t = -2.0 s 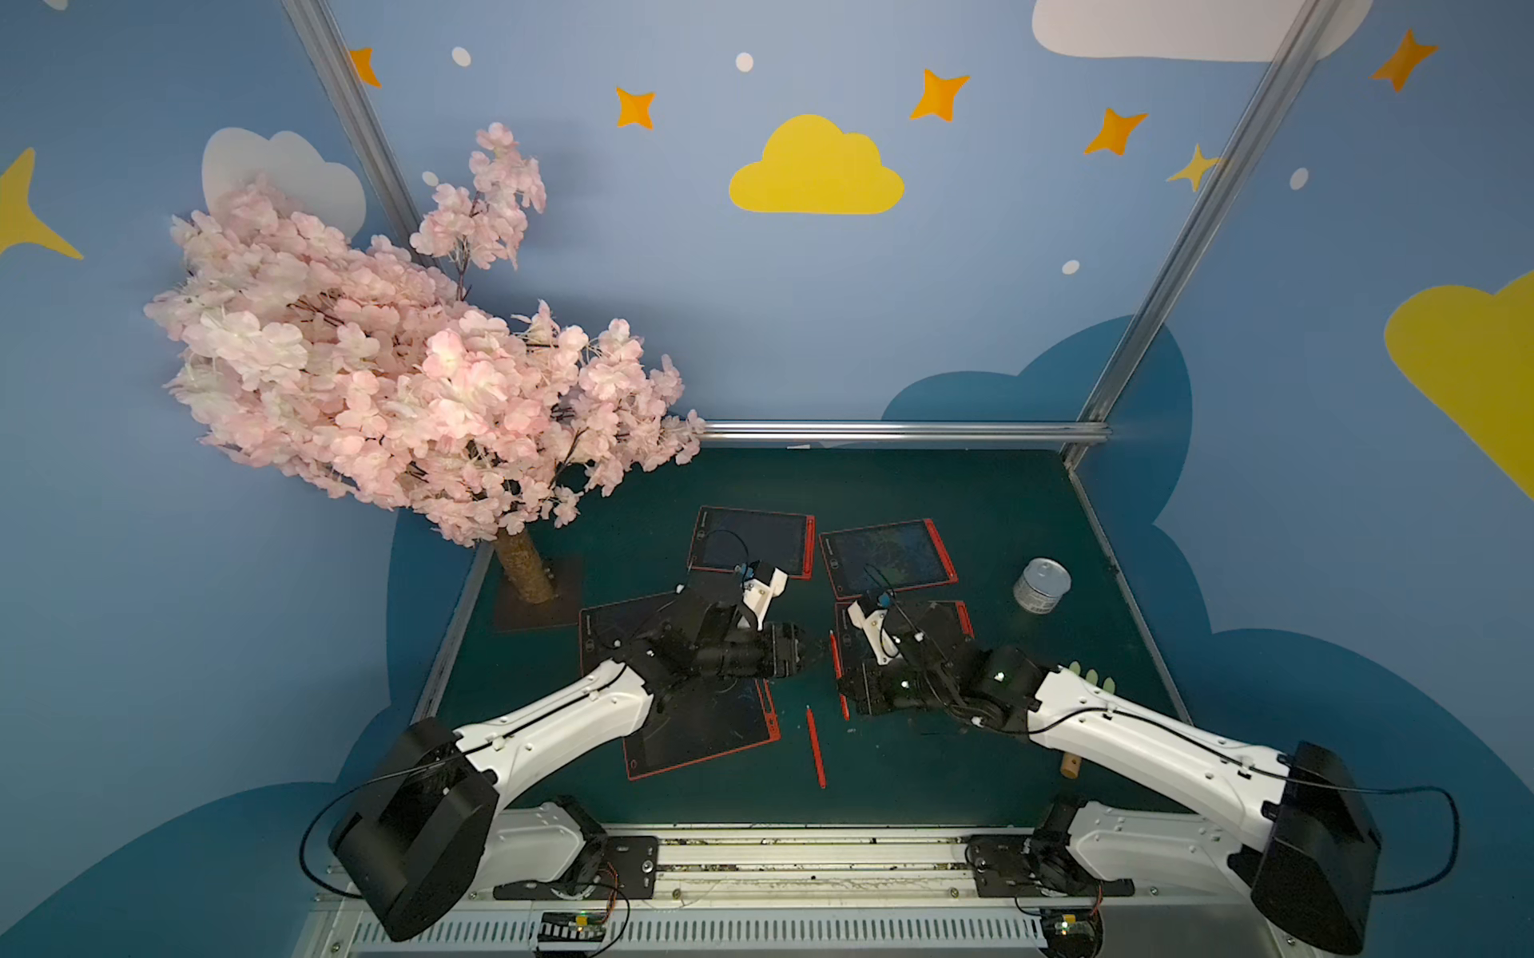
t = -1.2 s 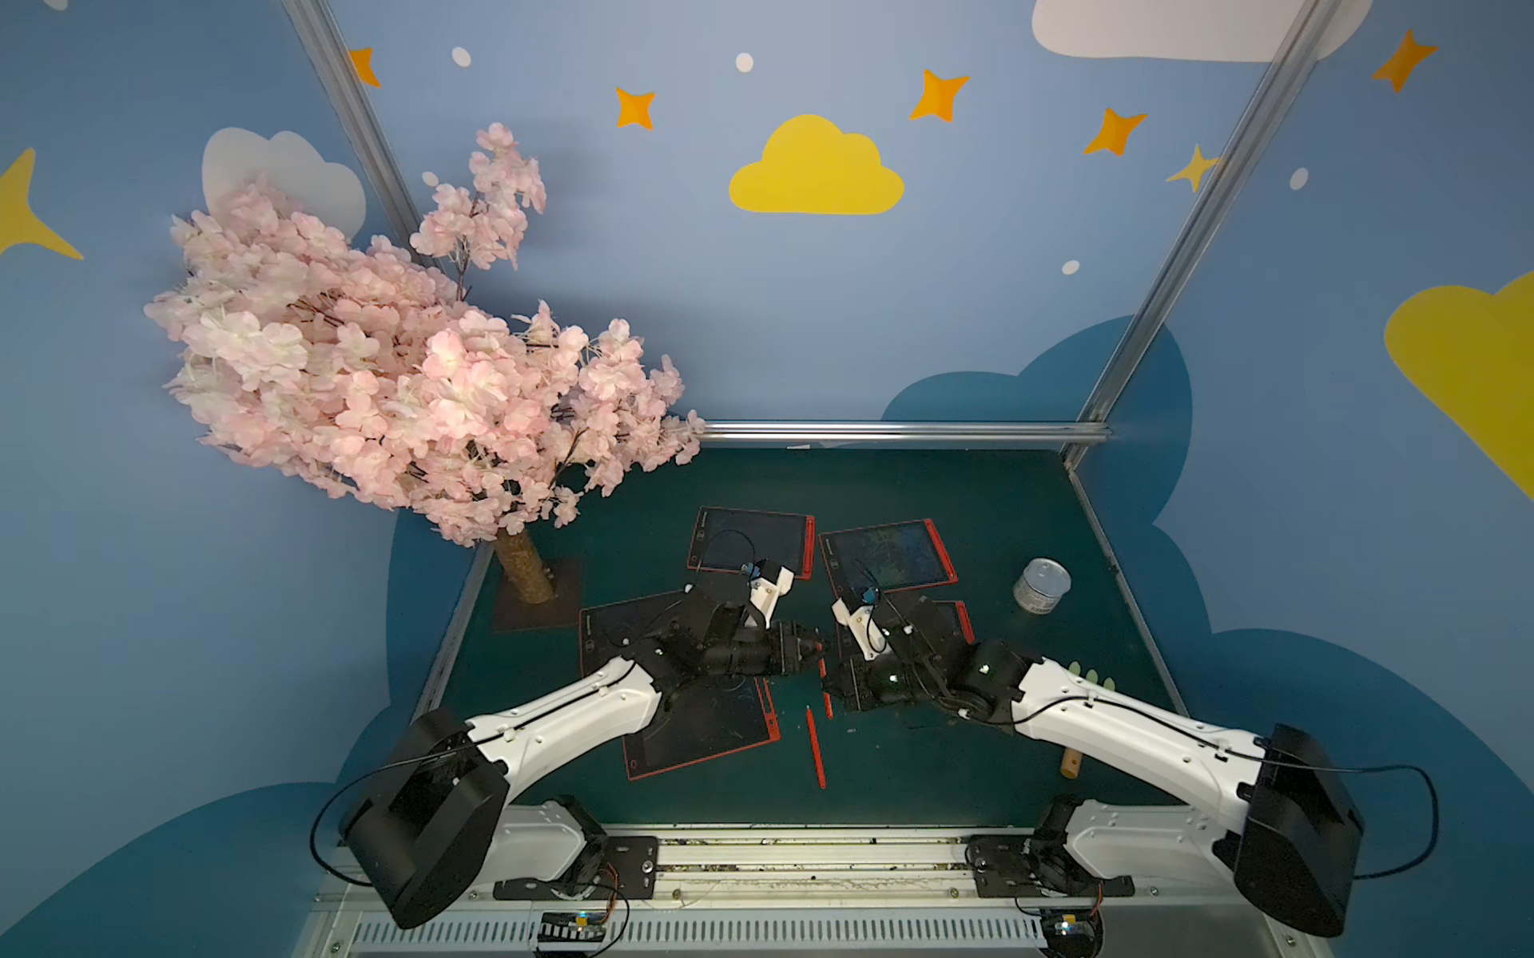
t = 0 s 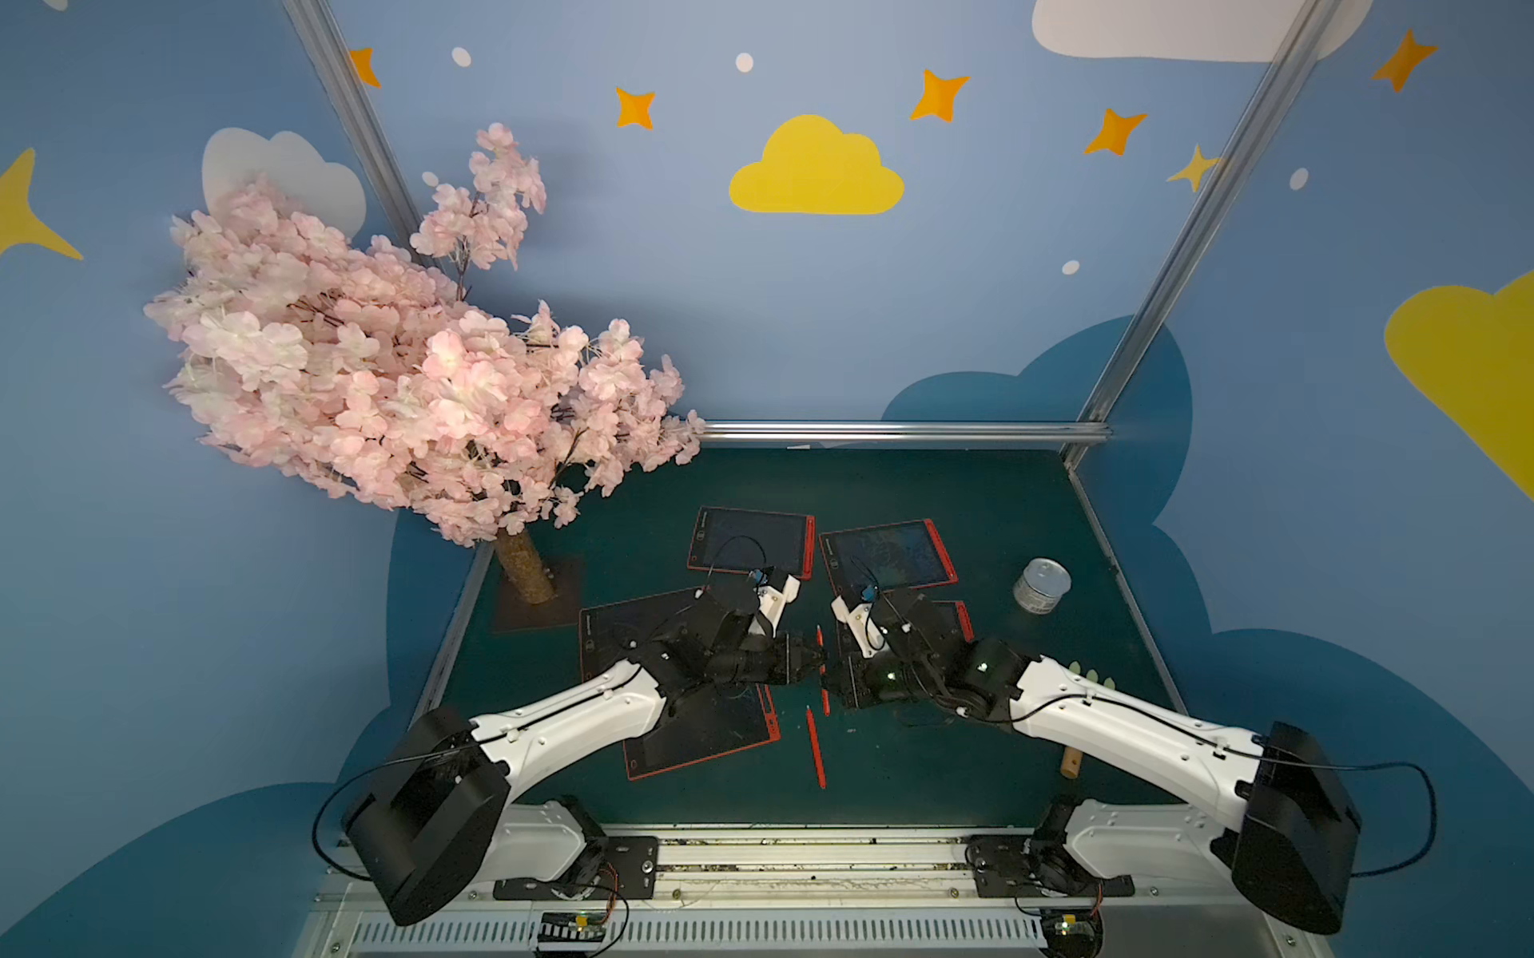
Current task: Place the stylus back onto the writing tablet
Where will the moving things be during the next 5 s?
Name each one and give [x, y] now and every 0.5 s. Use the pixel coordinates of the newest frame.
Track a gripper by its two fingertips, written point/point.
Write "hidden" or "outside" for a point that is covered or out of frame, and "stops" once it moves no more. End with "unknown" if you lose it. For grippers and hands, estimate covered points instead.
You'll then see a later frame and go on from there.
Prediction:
red stylus: [822, 671] [811, 669] [770, 641] [729, 610] [716, 605] [712, 614] stops
left gripper: [825, 654]/[825, 663] [813, 652]/[813, 662] [772, 624]/[772, 633] [729, 593]/[729, 603] [716, 590]/[711, 597] [712, 597]/[704, 602] stops
right gripper: [820, 675]/[822, 692] [827, 670]/[830, 692] [839, 672]/[842, 696] [849, 678]/[851, 702] stops

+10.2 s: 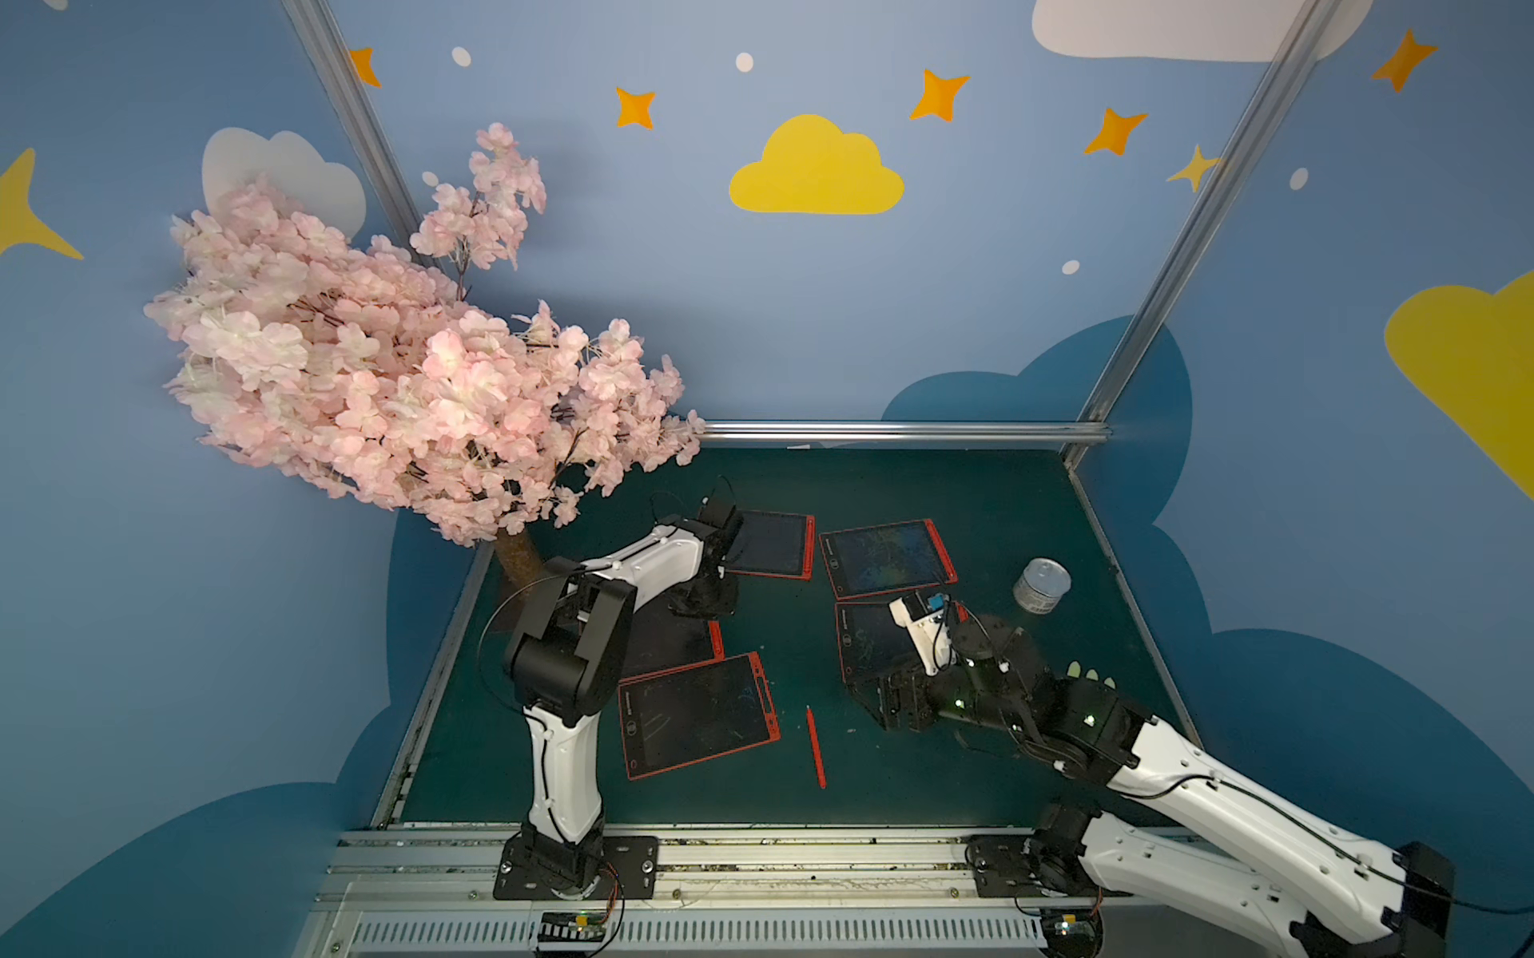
left gripper: [717, 616]/[707, 618] [717, 613]/[707, 616] [726, 630]/[719, 640] [737, 649]/[733, 669] [748, 671]/[745, 698] [757, 693]/[752, 716] stops
right gripper: [856, 687]/[858, 711] [858, 692]/[860, 716] [850, 696]/[854, 720] [841, 701]/[847, 725] [828, 707]/[839, 730] [813, 719]/[833, 735] [808, 730]/[827, 738] [805, 735]/[820, 738] stops

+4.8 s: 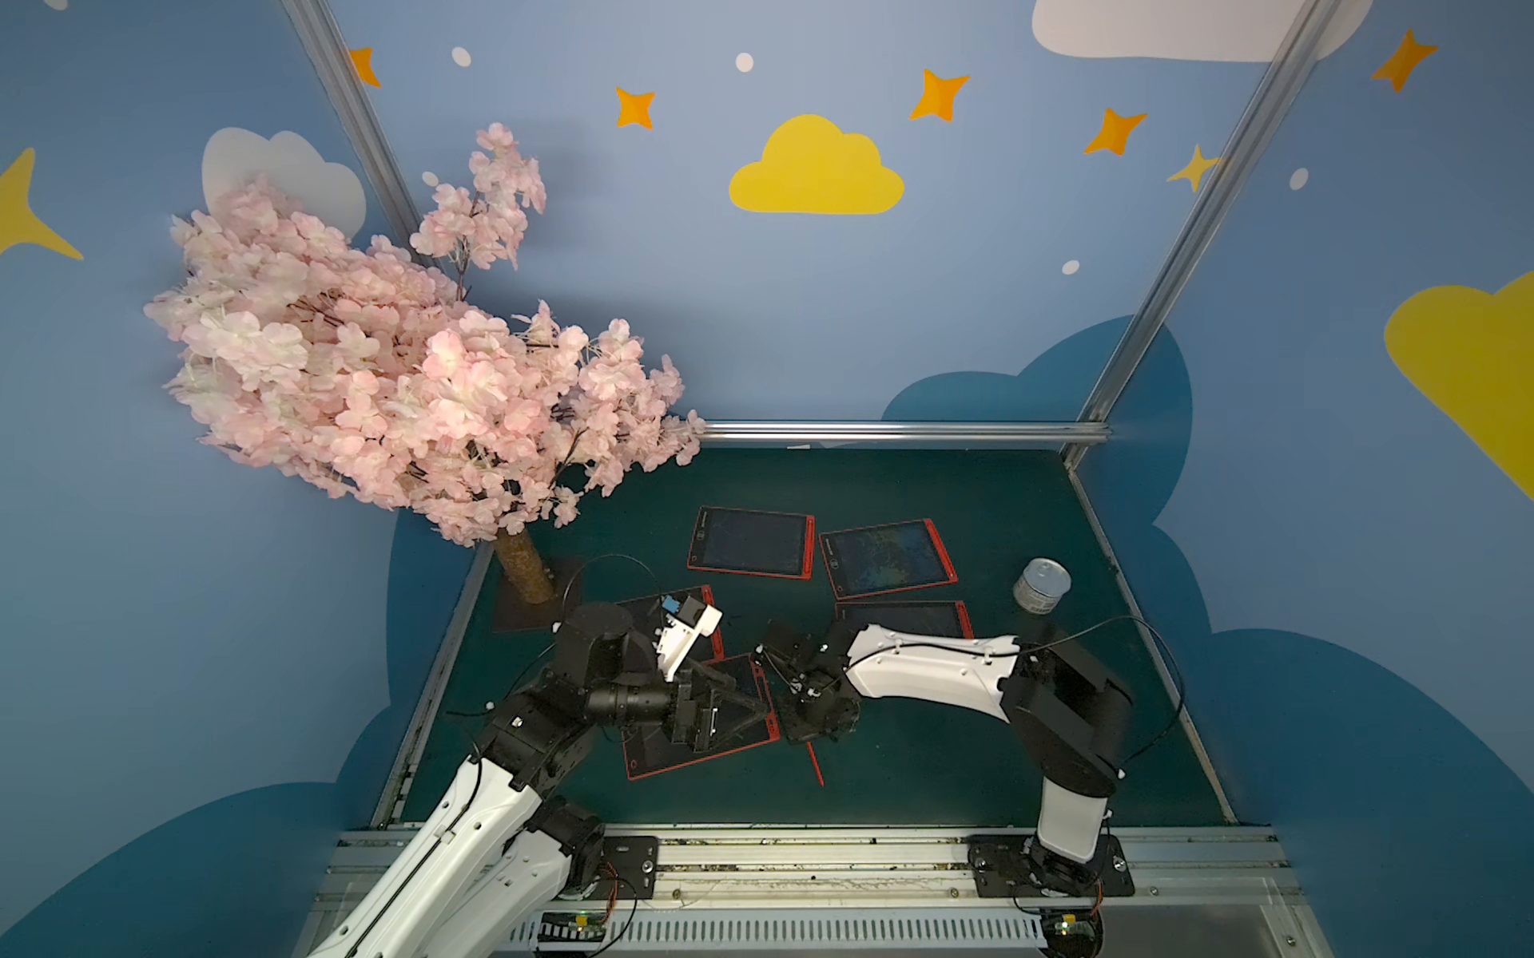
red stylus: [813, 745] [813, 745] [813, 744] [813, 742] [817, 733] [828, 700] [829, 675] stops
left gripper: [762, 699]/[757, 718] [762, 699]/[757, 718] [762, 699]/[757, 718] [762, 699]/[757, 718] [765, 699]/[760, 718] [778, 696]/[773, 717] [795, 690]/[791, 711] [813, 678]/[810, 698] [822, 669]/[820, 688] stops
right gripper: [805, 735]/[815, 738] [805, 735]/[815, 738] [805, 735]/[815, 737] [806, 732]/[815, 734] [810, 720]/[819, 723] [821, 680]/[827, 687] [823, 650]/[827, 660] stops

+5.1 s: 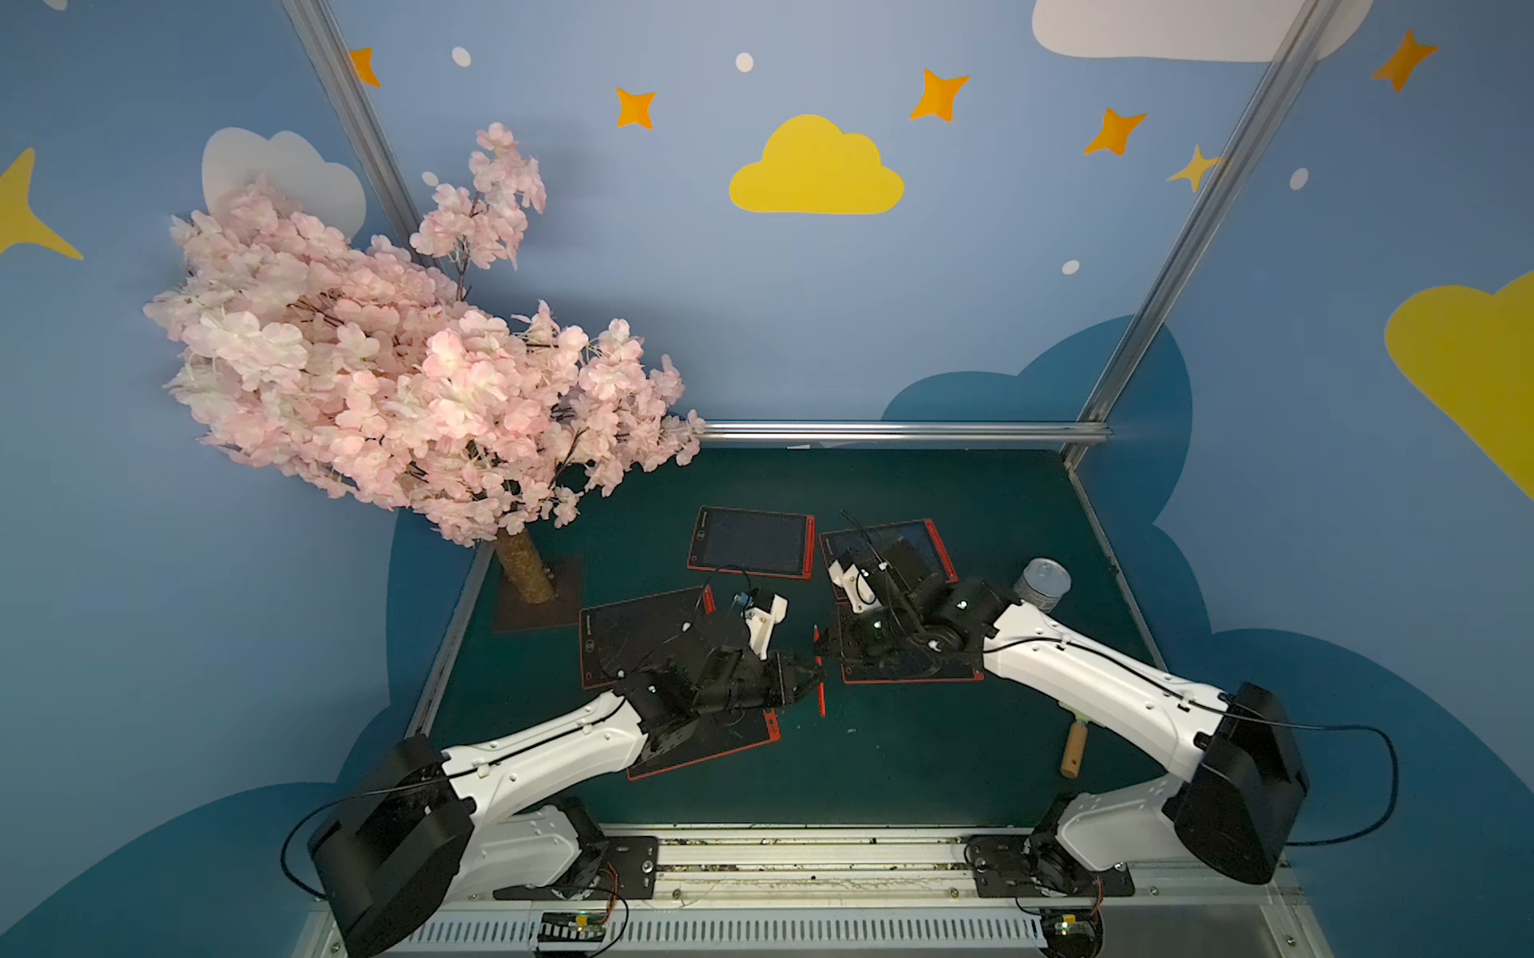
red stylus: [820, 671] [815, 671] [784, 675] [757, 683] [762, 687] stops
left gripper: [822, 671]/[822, 680] [817, 671]/[817, 680] [789, 675]/[789, 685] [762, 687]/[757, 695] stops
right gripper: [815, 644]/[817, 654] [810, 639]/[815, 659] [820, 651]/[822, 673] [846, 668]/[848, 692] [848, 671]/[850, 695] [848, 673]/[851, 697] [848, 673]/[851, 697] [845, 675]/[847, 699] [820, 675]/[826, 698] [819, 681]/[827, 703] [832, 687]/[844, 712]

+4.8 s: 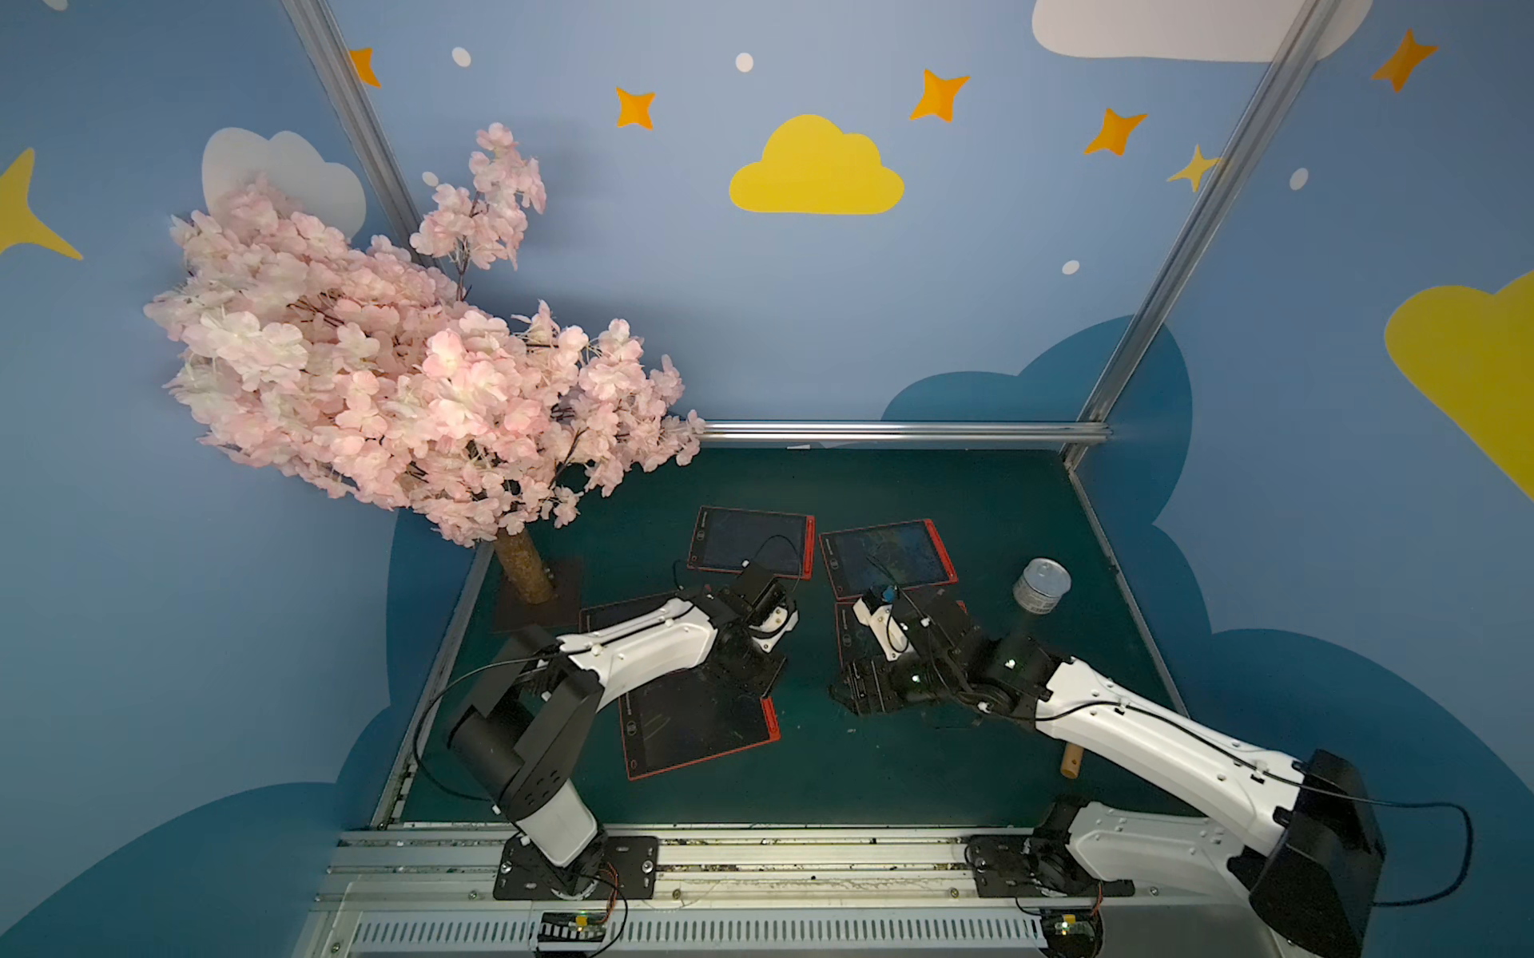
left gripper: [767, 695]/[757, 697] [767, 697]/[757, 699] [767, 695]/[757, 697] [767, 692]/[757, 695] [767, 694]/[757, 697] [767, 693]/[757, 695] [767, 693]/[757, 695] [767, 694]/[757, 696] [767, 690]/[757, 692] [766, 671]/[755, 675] [747, 644]/[737, 669]
right gripper: [829, 685]/[839, 709] [836, 690]/[851, 716] [839, 692]/[853, 716] [839, 692]/[853, 716] [841, 692]/[856, 716] [843, 692]/[857, 716] [844, 692]/[858, 716] [845, 693]/[859, 717] [852, 695]/[865, 719] [868, 689]/[876, 718] [892, 676]/[895, 710]

